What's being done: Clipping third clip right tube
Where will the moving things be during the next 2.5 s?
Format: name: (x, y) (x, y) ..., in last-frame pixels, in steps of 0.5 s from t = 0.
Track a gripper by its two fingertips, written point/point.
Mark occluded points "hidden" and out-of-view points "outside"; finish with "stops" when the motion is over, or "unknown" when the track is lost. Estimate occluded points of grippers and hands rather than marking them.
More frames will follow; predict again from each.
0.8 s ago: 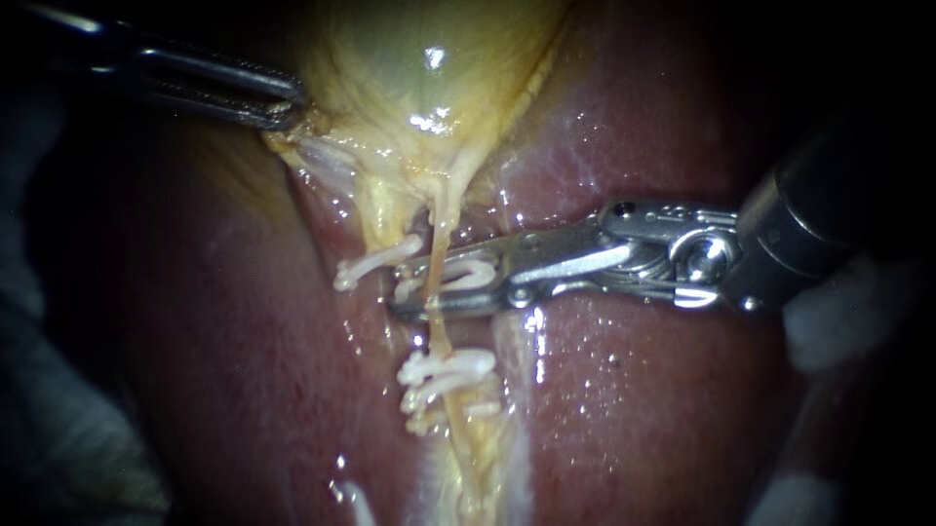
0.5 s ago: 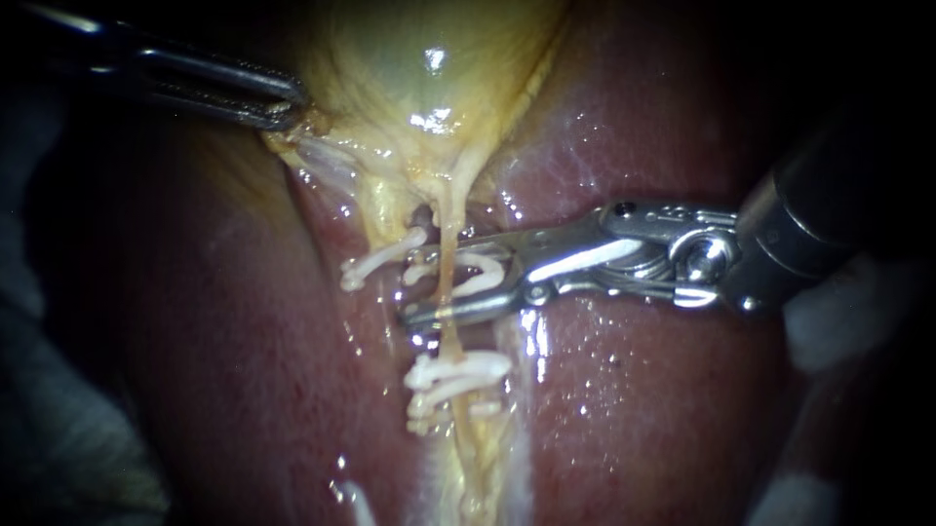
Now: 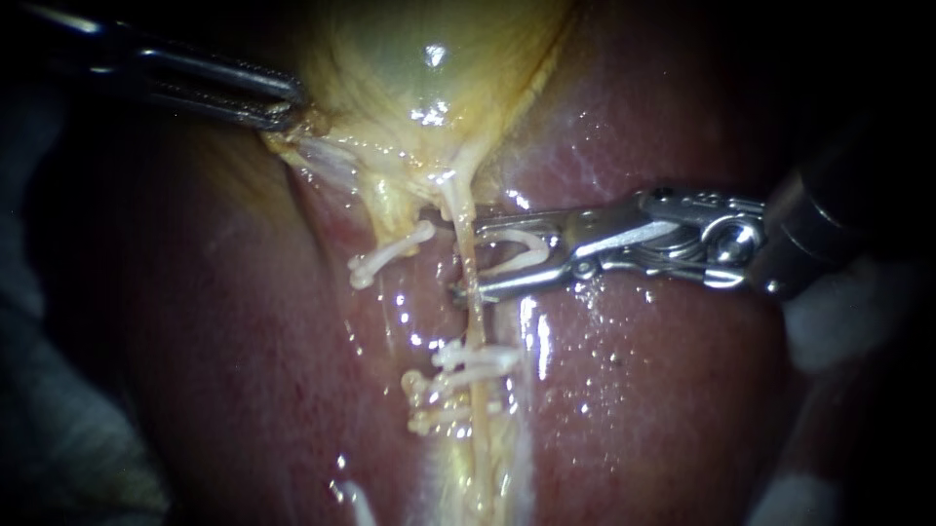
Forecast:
white surgical clip: (506, 253) (516, 241) (525, 229) (499, 240) (452, 245) (443, 233)
thin tissue tube: (477, 335) (472, 334) (468, 333) (468, 335) (465, 336) (457, 331)
right gripper: (450, 229)/(450, 295) (461, 224)/(464, 279) (472, 218)/(477, 263) (442, 229)/(436, 273) (402, 235)/(389, 278) (385, 224)/(377, 264)

